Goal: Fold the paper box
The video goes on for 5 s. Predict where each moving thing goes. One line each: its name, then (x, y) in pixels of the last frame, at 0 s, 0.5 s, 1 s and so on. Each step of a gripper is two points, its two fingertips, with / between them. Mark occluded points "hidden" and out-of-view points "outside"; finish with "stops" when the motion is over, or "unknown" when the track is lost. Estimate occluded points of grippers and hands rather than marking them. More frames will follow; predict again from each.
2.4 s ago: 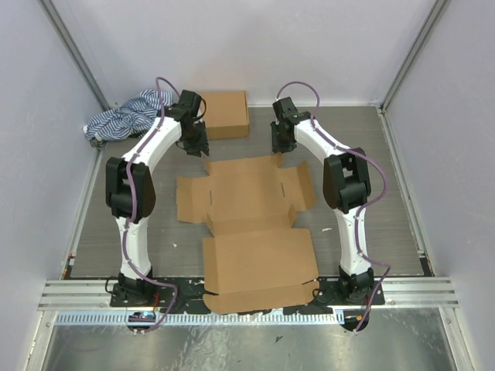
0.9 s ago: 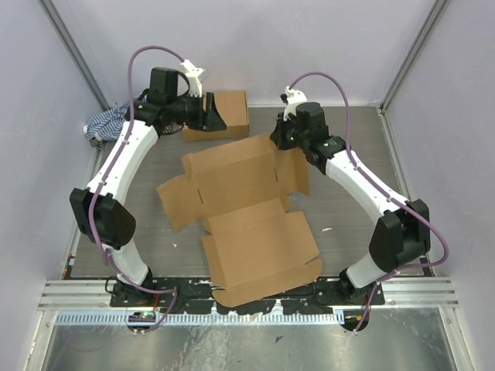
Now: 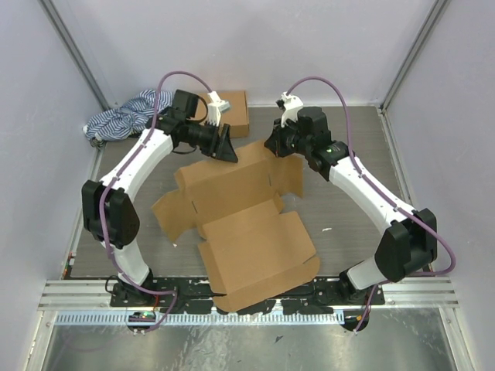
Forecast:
robot's left gripper: (229, 156)/(237, 160) (232, 172)/(233, 172) (223, 171)/(223, 171) (211, 172)/(211, 172) (214, 170)/(214, 170) (214, 171)/(214, 171) (214, 171)/(214, 171) (217, 173)/(217, 173) (223, 175)/(223, 175) (224, 173)/(224, 173) (226, 167)/(226, 167)
robot's right gripper: (266, 144)/(266, 144) (263, 149)/(270, 146) (294, 132)/(306, 132) (287, 146)/(295, 146) (269, 147)/(273, 145) (264, 151)/(267, 148) (265, 160)/(265, 157) (268, 173)/(266, 168) (269, 177)/(267, 172) (297, 150)/(296, 143) (304, 128)/(308, 123)

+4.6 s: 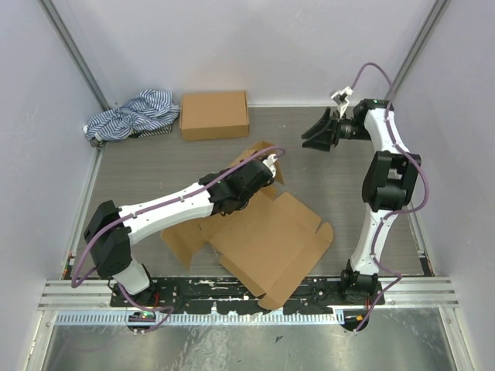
unfolded brown cardboard box: (251, 226) (251, 218) (253, 214) (255, 213) (255, 212) (251, 212) (237, 209) (237, 209) (237, 209) (239, 212) (241, 213)
robot's left gripper: (223, 172)/(223, 172) (226, 166)/(226, 166) (232, 166)/(232, 166) (234, 167)/(234, 167) (233, 166)/(236, 171) (233, 161)/(238, 168) (169, 128)/(183, 129) (174, 153)/(185, 152) (163, 152)/(175, 151) (163, 154)/(174, 153) (157, 145)/(170, 142)
robot's right gripper: (301, 144)/(300, 137) (305, 122)/(316, 119) (307, 102)/(320, 102) (269, 140)/(276, 140) (263, 142)/(268, 141) (257, 145)/(259, 143) (256, 146)/(258, 144) (236, 132)/(247, 124) (237, 154)/(247, 146) (235, 146)/(235, 146) (265, 139)/(265, 139)

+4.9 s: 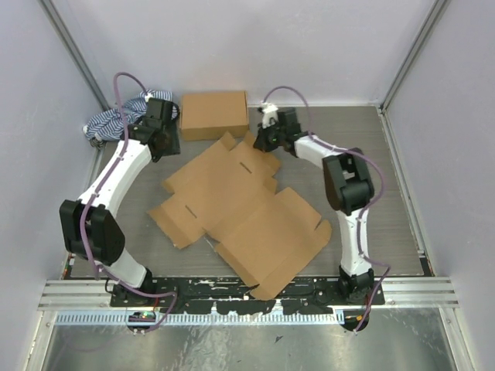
unfolded brown cardboard box: (241, 214) (238, 209) (237, 206) (241, 211) (250, 221) (257, 225) (265, 229) (270, 227) (262, 193) (260, 177) (261, 177)
robot's left gripper: (162, 152)/(174, 150) (146, 126)/(158, 121) (178, 135)/(183, 133) (209, 159)/(213, 158) (216, 170)/(220, 169) (229, 174)/(233, 174) (240, 182)/(244, 182) (235, 170)/(239, 171) (204, 139)/(208, 138) (198, 139)/(202, 138) (208, 148)/(216, 148)
robot's right gripper: (255, 145)/(255, 145) (266, 137)/(266, 137) (270, 145)/(270, 145) (271, 147)/(271, 146) (268, 151)/(272, 148) (276, 154)/(283, 150) (294, 169)/(299, 167) (295, 166)/(295, 166) (263, 134)/(263, 134) (248, 133)/(249, 133) (252, 133)/(253, 133)

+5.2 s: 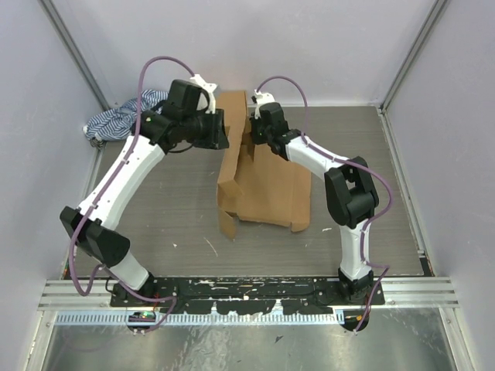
unfolded brown cardboard box: (261, 177) (264, 185) (257, 196) (249, 198) (239, 200) (234, 199) (232, 199) (246, 205) (251, 209) stops
robot's left gripper: (218, 144)/(228, 145) (229, 154)/(239, 156) (225, 156)/(233, 160) (215, 146)/(215, 146) (214, 149)/(214, 149) (210, 142)/(221, 150) (192, 131)/(203, 133) (196, 148)/(206, 151) (193, 144)/(203, 148) (203, 151)/(212, 155) (205, 153)/(214, 157)
robot's right gripper: (253, 133)/(253, 133) (260, 140)/(260, 140) (265, 146)/(266, 146) (264, 152)/(265, 152) (267, 154)/(268, 154) (268, 156)/(268, 156) (267, 157)/(267, 157) (265, 161)/(266, 160) (269, 162)/(270, 162) (262, 169)/(269, 168) (262, 162)/(275, 158)

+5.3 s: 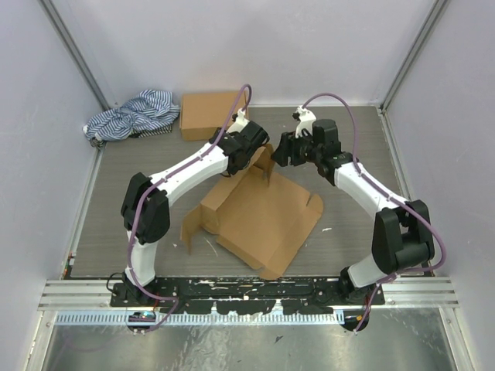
robot's left gripper: (204, 152)/(214, 157) (205, 151)/(214, 156) (207, 149)/(216, 154) (210, 153)/(219, 158) (211, 153)/(221, 158) (216, 153)/(226, 159) (216, 156)/(226, 162) (216, 156)/(226, 162) (217, 156)/(227, 162) (218, 157)/(228, 163) (222, 159)/(232, 165)
robot's right gripper: (273, 156)/(285, 152) (293, 140)/(303, 136) (280, 160)/(285, 153) (267, 166)/(270, 158) (266, 165)/(269, 158) (264, 166)/(266, 158) (263, 168)/(264, 159) (270, 147)/(272, 139) (261, 148)/(261, 140) (257, 154)/(255, 148) (258, 158)/(255, 153)

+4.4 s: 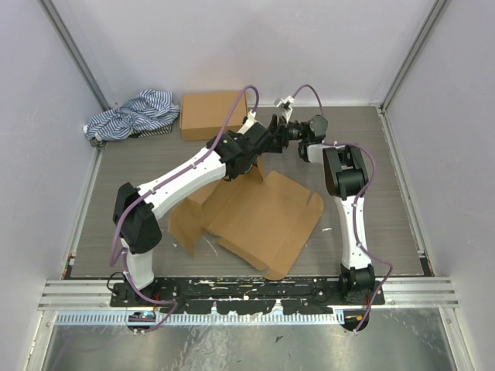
unfolded brown cardboard box: (249, 213) (250, 214) (248, 215) (247, 216) (246, 217) (245, 216) (244, 216) (239, 219) (238, 220) stops
robot's right gripper: (257, 151)/(254, 145) (258, 158)/(255, 153) (254, 163)/(251, 158) (252, 167)/(249, 161) (249, 165)/(245, 160) (247, 163)/(245, 159) (244, 167)/(241, 161) (241, 166)/(240, 164) (238, 168)/(238, 168) (242, 170)/(239, 166) (235, 175)/(230, 167)

